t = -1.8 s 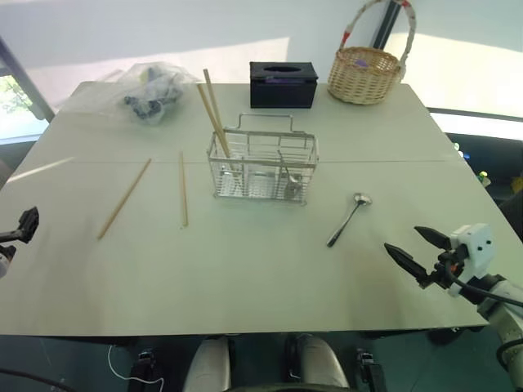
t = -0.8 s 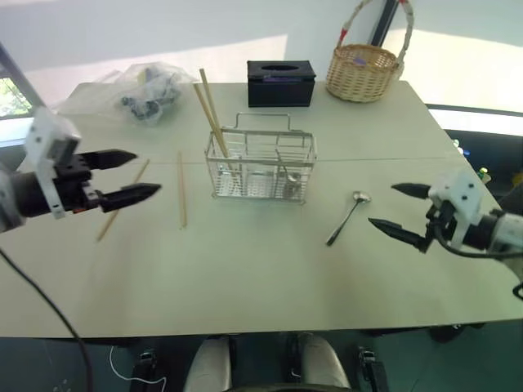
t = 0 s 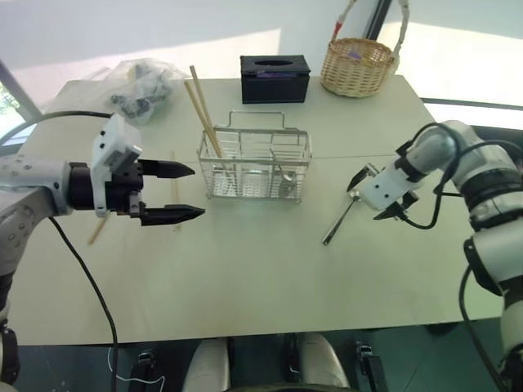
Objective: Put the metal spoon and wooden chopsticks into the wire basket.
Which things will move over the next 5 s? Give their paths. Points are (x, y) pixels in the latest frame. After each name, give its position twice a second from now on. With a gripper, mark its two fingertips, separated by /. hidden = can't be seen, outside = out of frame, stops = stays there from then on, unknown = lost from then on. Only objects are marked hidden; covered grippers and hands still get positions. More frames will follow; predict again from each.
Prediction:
metal spoon: (350, 218) (350, 218) (344, 217) (329, 198) (315, 125) (289, 103) (284, 152) (282, 171) (286, 172) stops
left gripper: (206, 211)/(196, 172) (209, 207)/(197, 169) (213, 198)/(198, 159) (213, 188)/(197, 148) (213, 177)/(196, 138) (212, 168)/(195, 129) (207, 164)/(189, 126) (156, 148)/(128, 125) (129, 170)/(96, 162) (138, 191)/(106, 186) (134, 190)/(118, 187)
right gripper: (373, 219)/(346, 192) (361, 216)/(333, 194) (351, 210)/(337, 201) (332, 197)/(329, 194) (310, 140)/(309, 136) (285, 127)/(286, 123) (295, 117)/(306, 96) (310, 170)/(318, 136) (315, 213)/(321, 178) (314, 218)/(323, 185) (317, 221)/(326, 187)

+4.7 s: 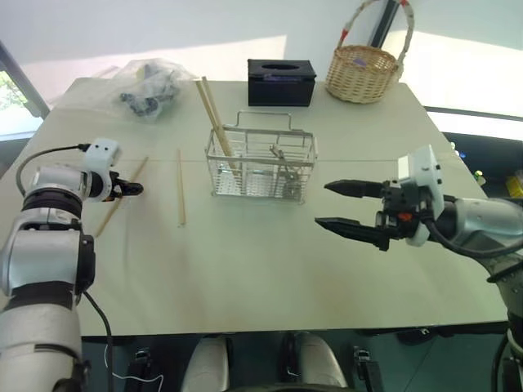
wooden chopstick: (122, 199) (123, 198) (85, 64) (190, 42) (219, 82) (224, 125) stops
wooden chopstick: (182, 189) (182, 189) (182, 189) (182, 189) (182, 189) (182, 189) (182, 189) (182, 189) (183, 188) (174, 184) (138, 134)
left gripper: (141, 191)/(110, 186) (128, 189)/(123, 188) (83, 44)/(78, 42) (182, 0)/(177, 0) (226, 72)/(217, 70) (225, 51)/(187, 48) (140, 70)/(100, 73) (195, 163)/(162, 162) (194, 170)/(173, 170) (176, 170)/(171, 170) (134, 119)/(129, 119)
right gripper: (314, 220)/(324, 186) (319, 222)/(328, 188) (320, 220)/(329, 186) (321, 216)/(332, 183) (324, 210)/(338, 180) (324, 202)/(337, 171) (317, 205)/(330, 175) (316, 212)/(329, 182) (319, 219)/(331, 187) (318, 217)/(329, 184) (319, 206)/(331, 173)

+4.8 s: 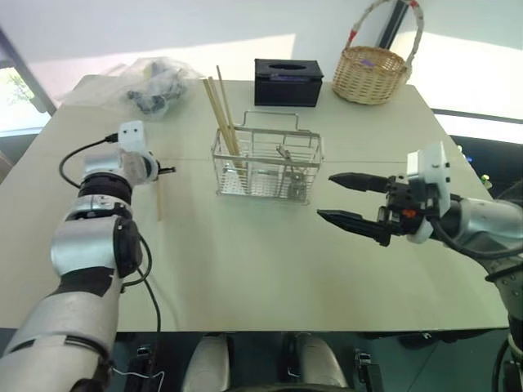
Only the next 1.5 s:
wooden chopstick: (158, 181) (109, 62) (168, 34) (215, 64)
left gripper: (159, 167)/(154, 167) (97, 48)/(91, 48) (159, 0)/(153, 0) (217, 35)/(212, 33)
right gripper: (316, 212)/(328, 178) (322, 198)/(335, 166) (327, 190)/(342, 160) (331, 188)/(348, 159)

